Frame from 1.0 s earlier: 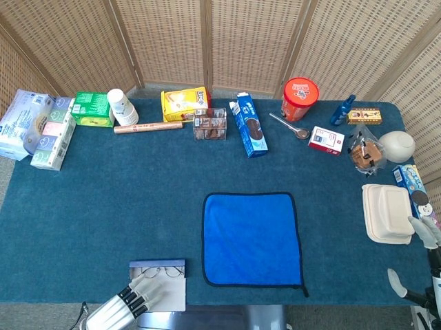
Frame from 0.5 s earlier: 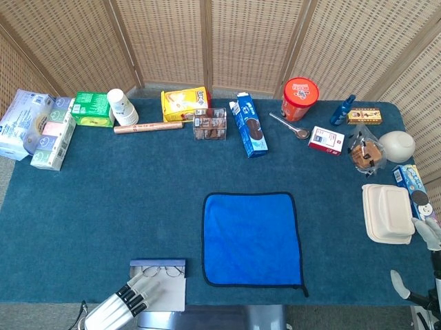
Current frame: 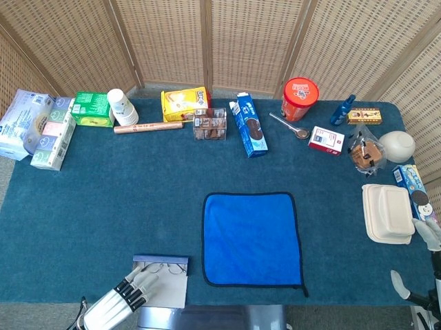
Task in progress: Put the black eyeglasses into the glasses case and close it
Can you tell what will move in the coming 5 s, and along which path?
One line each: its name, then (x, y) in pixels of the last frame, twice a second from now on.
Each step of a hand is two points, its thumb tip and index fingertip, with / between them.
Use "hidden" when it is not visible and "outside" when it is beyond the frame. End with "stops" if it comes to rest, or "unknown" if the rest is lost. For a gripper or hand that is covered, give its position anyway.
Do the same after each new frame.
blue glasses case: (159, 281) (160, 278) (160, 277) (160, 276) (160, 274) (159, 270) (161, 263) (164, 255) (164, 249) (164, 243) (163, 241)
black eyeglasses: (165, 268) (165, 267) (165, 267) (166, 266) (166, 265) (165, 263) (168, 259) (169, 255) hidden hidden hidden
left hand: (143, 307)/(158, 287) (139, 303)/(153, 280) (136, 296)/(147, 274) (135, 292)/(145, 269) (134, 289)/(143, 267) (134, 280)/(139, 261) (136, 271)/(139, 252) (140, 258)/(139, 244) (143, 248)/(144, 233) (146, 239)/(149, 219) (147, 233)/(148, 202)
right hand: (393, 271)/(413, 219) (395, 272)/(416, 221) (399, 272)/(419, 221) (402, 273)/(423, 223) (405, 274)/(427, 225) (410, 276)/(429, 225) (414, 278)/(433, 225) (415, 278)/(434, 225) (420, 279)/(437, 227) (426, 281)/(440, 229) (427, 282)/(440, 230)

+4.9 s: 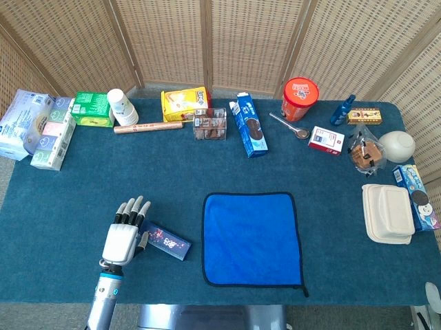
blue glasses case: (163, 241) (163, 241) (163, 241) (163, 241) (163, 241) (163, 241) (164, 241) (165, 240) (162, 226) (164, 217) (166, 215)
left hand: (147, 232)/(149, 202) (150, 238)/(145, 203) (139, 254)/(140, 219) (150, 252)/(154, 217) (156, 251)/(161, 216) (160, 252)/(164, 218) (166, 252)/(170, 222) (171, 251)/(170, 225) (168, 237)/(166, 212) (168, 228)/(169, 199) (158, 230)/(158, 193)
right hand: (428, 283)/(440, 230) (423, 279)/(440, 228) (424, 273)/(440, 223) (428, 270)/(440, 221) (399, 269)/(416, 223) (390, 270)/(407, 225) (388, 270)/(404, 225) (393, 270)/(410, 226) (396, 269)/(414, 225) (396, 266)/(415, 222) (390, 257)/(408, 214)

